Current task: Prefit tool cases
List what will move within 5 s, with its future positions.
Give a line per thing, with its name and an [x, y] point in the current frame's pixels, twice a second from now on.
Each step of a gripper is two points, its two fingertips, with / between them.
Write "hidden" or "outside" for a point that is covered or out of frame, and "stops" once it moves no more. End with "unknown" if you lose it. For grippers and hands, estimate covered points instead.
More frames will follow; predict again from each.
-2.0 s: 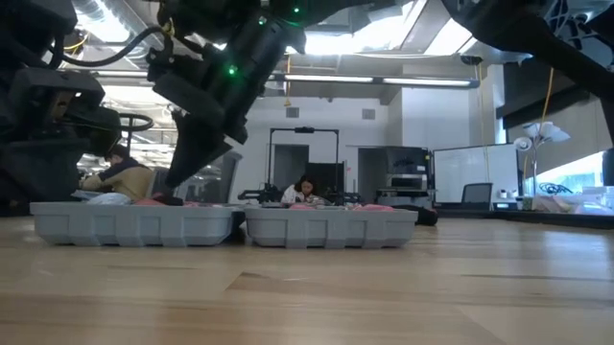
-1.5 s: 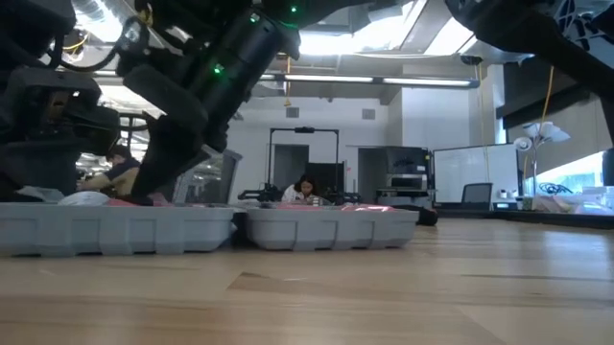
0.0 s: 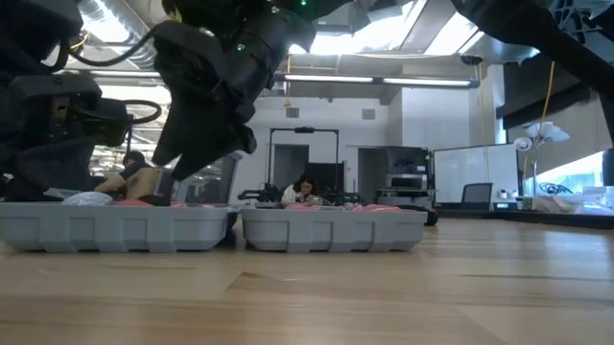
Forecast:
gray plastic tool case: [211, 226] [209, 226] [212, 226] [232, 227] [251, 228] [264, 228] [265, 228] [265, 228] [265, 228] [259, 228] [249, 229]
hex key set in red holder: [142, 202] [137, 200] [134, 199] [143, 201] [153, 203] [160, 205] [161, 205] [161, 205] [161, 205] [155, 205] [141, 205]
robot's left gripper: [100, 222]/[100, 222] [99, 230]/[99, 230] [101, 230]/[101, 230] [108, 226]/[108, 226] [115, 222]/[115, 222] [123, 221]/[123, 221] [108, 194]/[108, 194] [153, 134]/[153, 134] [186, 181]/[186, 181] [156, 189]/[156, 189] [147, 212]/[147, 212]
robot's right gripper: [160, 160]/[177, 175] [149, 188]/[164, 186] [158, 201]/[175, 194] [129, 167]/[135, 168] [121, 196]/[121, 196] [131, 185]/[131, 185] [227, 148]/[227, 148] [334, 160]/[334, 160] [322, 163]/[322, 163] [348, 215]/[348, 215] [337, 213]/[337, 213]

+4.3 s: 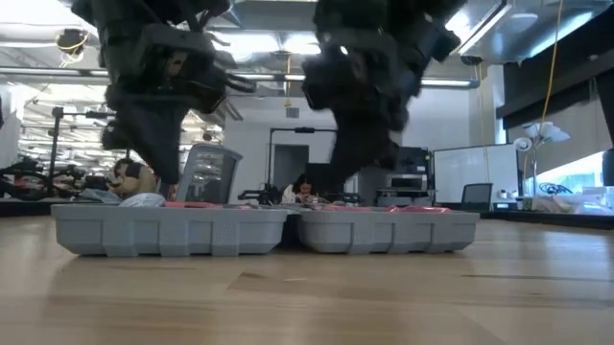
gray plastic tool case: [265, 228] [250, 228] [255, 230] [264, 233] [273, 235] [264, 238] [286, 236] [286, 235] [286, 235] [283, 236] [288, 234]
hex key set in red holder: [161, 205] [145, 205] [139, 206] [136, 207] [133, 208] [119, 208] [158, 208] [173, 208] [173, 208] [158, 209] [149, 195]
robot's left gripper: [177, 182]/[177, 182] [150, 201]/[150, 201] [129, 219]/[129, 219] [137, 207]/[137, 207] [134, 182]/[134, 182] [137, 192]/[137, 192] [82, 122]/[82, 122] [98, 179]/[98, 179] [75, 242]/[75, 242] [95, 240]/[95, 240] [109, 246]/[109, 246]
robot's right gripper: [329, 186]/[329, 186] [339, 212]/[339, 212] [337, 212]/[337, 212] [330, 211]/[330, 211] [324, 211]/[324, 211] [319, 219]/[319, 219] [334, 198]/[334, 198] [296, 116]/[296, 116] [173, 181]/[173, 181] [174, 231]/[174, 231] [159, 208]/[159, 208]

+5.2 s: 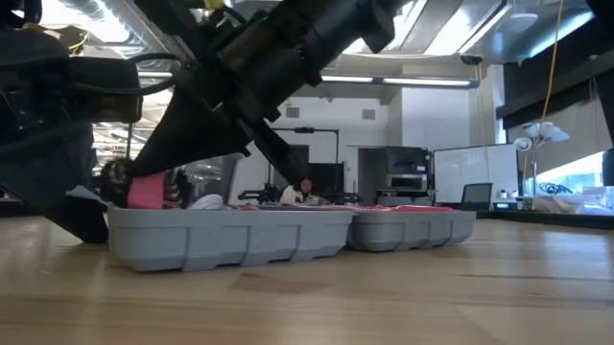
gray plastic tool case: [291, 234] [291, 234] [291, 234] [291, 234] [291, 234] [291, 234] [288, 234] [284, 235] [281, 238] [279, 240] [277, 243]
hex key set in red holder: [145, 189] [153, 202] [153, 202] [153, 202] [153, 202] [153, 202] [151, 202] [146, 202] [140, 202] [135, 201] [132, 192]
robot's left gripper: [102, 245]/[102, 245] [90, 236]/[90, 236] [119, 179]/[119, 179] [178, 180]/[178, 180] [77, 203]/[77, 203] [36, 240]/[36, 240] [72, 241]/[72, 241] [87, 238]/[87, 238] stops
robot's right gripper: [142, 171]/[142, 171] [212, 118]/[212, 118] [300, 149]/[300, 149] [247, 144]/[247, 144] [225, 130]/[231, 156] [189, 178]/[197, 189] [191, 204]/[196, 211] [184, 195]/[187, 204] [174, 164]/[176, 175] [168, 186]/[170, 195] [170, 188]/[170, 188]

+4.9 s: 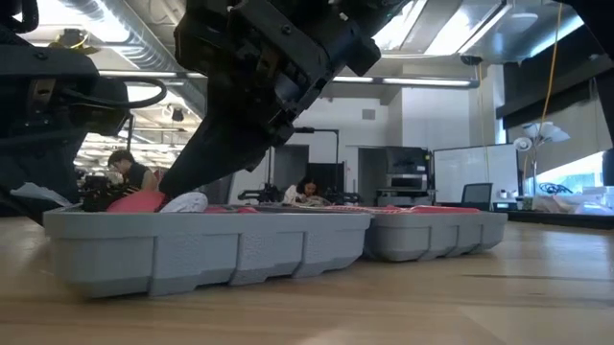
hex key set in red holder: [130, 201] [168, 164] [284, 150] [247, 99] [191, 36] [207, 26] [141, 49] [123, 61] [117, 69] [111, 78] [123, 109]
robot's left gripper: [86, 240]/[86, 240] [85, 241]/[85, 241] [87, 221]/[87, 221] [125, 180]/[125, 180] [104, 192]/[104, 192] [62, 194]/[62, 194] [31, 177]/[31, 177] outside outside outside outside
robot's right gripper: [169, 192]/[169, 193] [181, 111]/[181, 111] [287, 114]/[287, 114] [271, 49]/[271, 49] [207, 19]/[207, 19] outside [170, 37]/[170, 37] [83, 13]/[83, 13] [117, 61]/[117, 61] [143, 66]/[143, 66] [154, 85]/[154, 85]

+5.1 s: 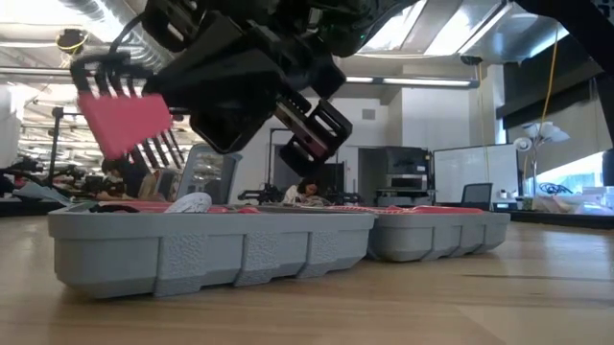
gray plastic tool case: [279, 243] [279, 243] [279, 243] [279, 243] [279, 243] [290, 257] [257, 231] [259, 231] [260, 231] [257, 233] [251, 236]
hex key set in red holder: [127, 117] [128, 177] [134, 210] [134, 210] [134, 210] [153, 213] [142, 206] [149, 206] [156, 206] [149, 206] [134, 207]
robot's left gripper: outside outside outside [16, 140]/[16, 140] [134, 156]/[134, 156] [91, 231]/[91, 231] [161, 183]/[161, 183] [103, 184]/[103, 184] [83, 249]/[83, 249] [102, 254]/[102, 254] [109, 250]/[109, 250]
robot's right gripper: [154, 88]/[154, 88] [151, 145]/[152, 146] [136, 139]/[181, 174] [295, 140]/[298, 143] [234, 129]/[234, 129] [211, 156]/[211, 156] [215, 153]/[215, 153] [194, 153]/[194, 153] [182, 194]/[182, 194] [160, 219]/[160, 219] [162, 201]/[162, 201]

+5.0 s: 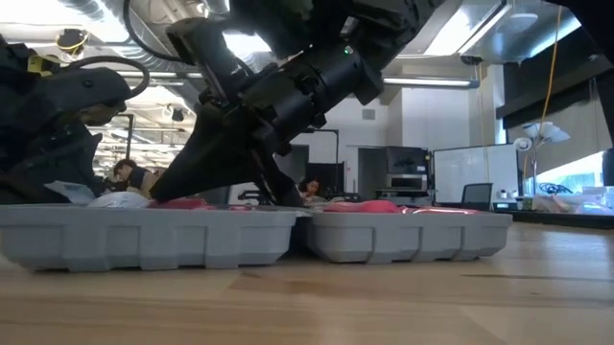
gray plastic tool case: [251, 236] [257, 234] [304, 238] [364, 240] [376, 241] [376, 241] [377, 241] [385, 241] [395, 242] [395, 242] [389, 241]
hex key set in red holder: [134, 207] [153, 208] [170, 209] [210, 209] [219, 209] [219, 209] [220, 209] [229, 209] [241, 210] stops
robot's left gripper: [109, 250]/[109, 250] [103, 227]/[103, 227] [137, 227]/[137, 227] [219, 205]/[219, 205] [202, 126]/[202, 126] [256, 152]/[256, 152] [218, 181]/[218, 181] [237, 229]/[237, 229] [225, 239]/[225, 239] [225, 241]/[225, 241] [230, 226]/[230, 226]
robot's right gripper: [162, 201]/[162, 201] [154, 196]/[154, 196] [147, 176]/[147, 176] [237, 127]/[237, 127] [267, 101]/[267, 101] [419, 115]/[419, 115] [421, 207]/[421, 207] [416, 220]/[416, 220] [389, 145]/[389, 145] [444, 216]/[444, 216] [404, 169]/[404, 169]

